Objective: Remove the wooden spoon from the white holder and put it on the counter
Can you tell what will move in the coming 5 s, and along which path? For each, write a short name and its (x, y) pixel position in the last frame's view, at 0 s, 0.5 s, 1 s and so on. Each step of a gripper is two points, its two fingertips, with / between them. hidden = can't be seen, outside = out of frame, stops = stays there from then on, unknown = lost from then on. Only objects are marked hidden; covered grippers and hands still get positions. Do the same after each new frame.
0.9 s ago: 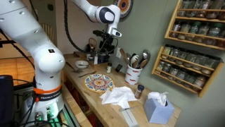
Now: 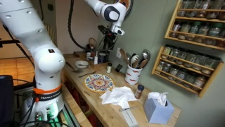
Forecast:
wooden spoon: (128, 63) (128, 63) (128, 63) (128, 63) (128, 63) (128, 63) (128, 62) (126, 58) (122, 55) (118, 52) (115, 50)
gripper: (108, 54)/(104, 49) (112, 48)/(112, 43) (118, 49)/(120, 43) (121, 52)/(127, 48) (121, 56)/(127, 52) (124, 57)/(127, 56) (126, 56)/(127, 56) (124, 51)/(124, 51) (120, 45)/(120, 44) (116, 42)/(117, 42) (110, 43)/(111, 43)

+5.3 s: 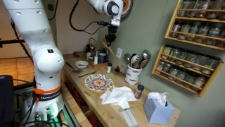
wooden spoon: (112, 54) (113, 63) (117, 72) (119, 76) (120, 78) (121, 79) (121, 81) stops
gripper: (109, 47)/(110, 47) (111, 56)/(112, 57) (114, 64)/(115, 64) (116, 69)/(117, 69) (116, 70)/(117, 70) (117, 70)/(117, 70) (117, 73)/(118, 73) (116, 76)/(117, 76) (115, 76)/(119, 76) (115, 72)/(121, 70) (112, 65)/(117, 63)

